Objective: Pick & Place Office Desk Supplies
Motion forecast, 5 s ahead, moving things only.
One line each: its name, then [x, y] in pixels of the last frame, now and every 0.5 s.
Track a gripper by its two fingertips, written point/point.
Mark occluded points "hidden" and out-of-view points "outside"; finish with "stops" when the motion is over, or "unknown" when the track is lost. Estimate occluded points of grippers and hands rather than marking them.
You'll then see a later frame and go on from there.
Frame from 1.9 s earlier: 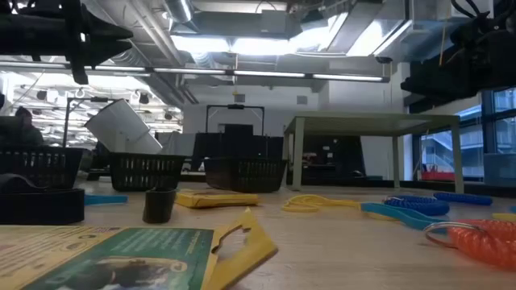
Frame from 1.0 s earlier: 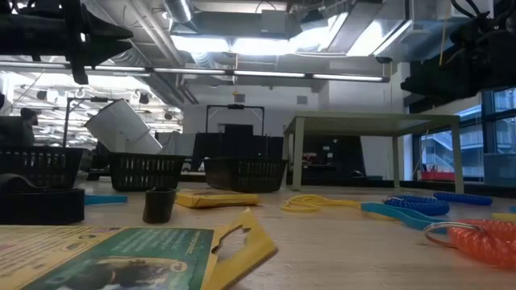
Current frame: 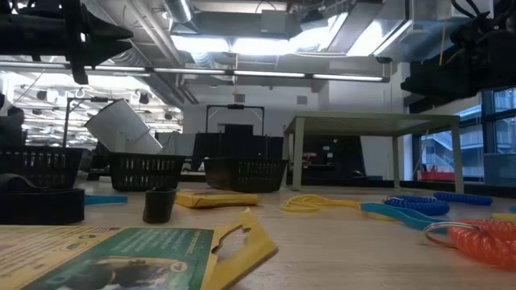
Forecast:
robot's left gripper: [133, 45]/[134, 36] [133, 45]/[134, 36] [130, 48]/[132, 39] [131, 48]/[132, 38] [138, 22]/[141, 12] [171, 53]/[173, 35] [194, 61]/[192, 33] [172, 63]/[181, 22] outside outside outside

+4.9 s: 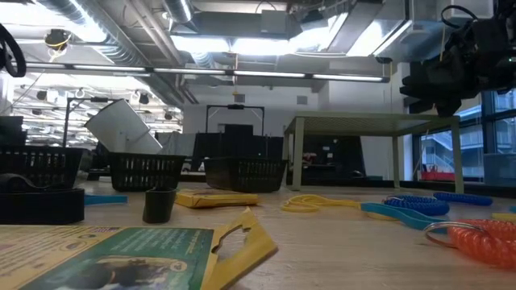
small black rolled strap: [159, 205] [159, 205] [159, 205] [159, 205] [159, 205] [159, 205] [159, 205] [159, 205] [159, 205] [159, 205] [167, 192]
small black bundled strap: hidden hidden hidden hidden [67, 110] [56, 116] hidden hidden hidden hidden hidden
robot's left gripper: outside outside outside [32, 129]/[32, 129] [69, 116]/[69, 116] [59, 120]/[65, 122] [60, 120]/[72, 125] [188, 98]/[199, 86] [197, 142]/[189, 132] [194, 194]/[168, 204] [174, 210]/[168, 212]

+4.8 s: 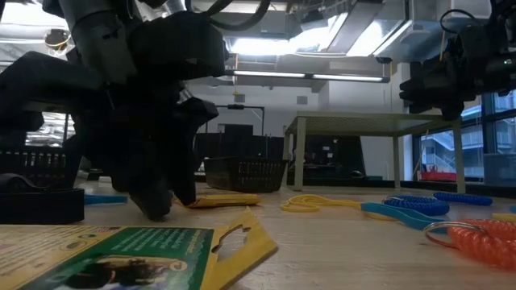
small black rolled strap: [159, 205] [179, 172] [91, 113] hidden hidden hidden hidden hidden hidden hidden hidden
light blue strap: [103, 199] [103, 199] [103, 199] [103, 199] [103, 199] [103, 199] [103, 199] [103, 199] [103, 199] [105, 198] [126, 156]
robot's left gripper: [188, 205]/[165, 214] [176, 181]/[175, 181] [86, 119]/[86, 120] [12, 142]/[11, 144] [3, 134]/[2, 141] [147, 115]/[152, 111] [121, 201]/[118, 207] [113, 188]/[110, 191] [108, 201]/[103, 209] [105, 204]/[105, 205] [155, 158]/[155, 158]

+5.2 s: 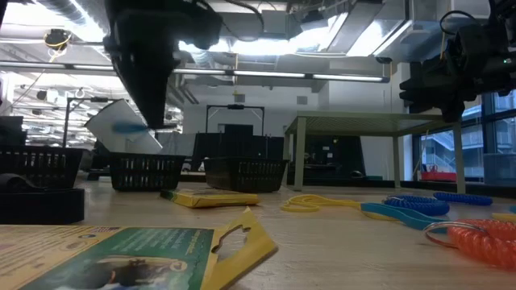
black looped strap: [18, 188] [18, 188] [18, 188] [18, 188] [18, 188] [18, 188] [20, 188] [70, 178] [195, 126] [264, 40] [269, 14]
robot's left gripper: [155, 127]/[155, 127] [106, 103]/[106, 103] [50, 113]/[50, 113] [47, 113]/[51, 119] [85, 126]/[92, 127] [46, 159]/[62, 155] [37, 201]/[55, 206] [60, 201]/[60, 201] [224, 134]/[224, 134] [325, 18]/[325, 18] outside

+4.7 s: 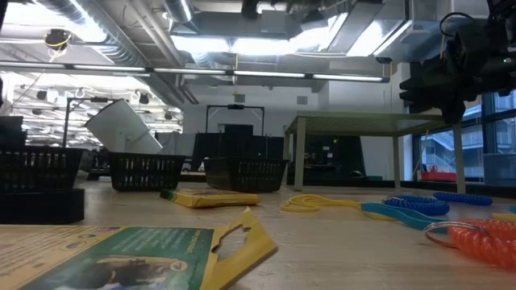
black looped strap: [250, 10] [282, 16] [123, 89] hidden hidden hidden hidden hidden hidden hidden hidden
wide black band: [39, 207] [39, 207] [39, 207] [39, 207] [39, 207] [39, 207] [39, 207] [38, 202] [164, 164] [303, 75] hidden
robot's left gripper: outside [295, 20]/[295, 20] [122, 100]/[122, 100] [51, 93]/[54, 95] [82, 98]/[89, 96] [128, 126]/[131, 116] [49, 177]/[36, 170] [37, 224]/[28, 227] [167, 166]/[167, 166] [302, 71]/[302, 71] outside

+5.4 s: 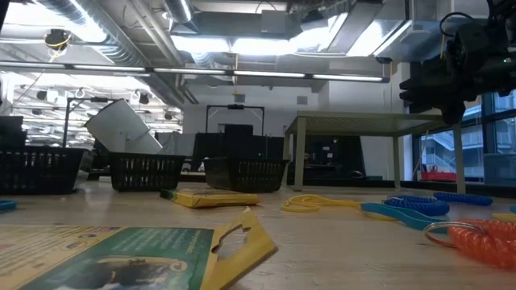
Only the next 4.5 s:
wide black band: hidden hidden [239, 89] [94, 99] hidden hidden hidden hidden hidden hidden
light blue looped strap: [5, 206] [5, 206] [5, 206] [5, 206] [5, 206] [5, 206] [5, 206] [5, 206] [32, 199] [129, 172]
robot's left gripper: outside outside [233, 93]/[233, 93] [73, 95]/[74, 95] [22, 114]/[27, 118] [58, 140]/[71, 144] outside/[25, 145] outside outside [173, 138]/[174, 137]

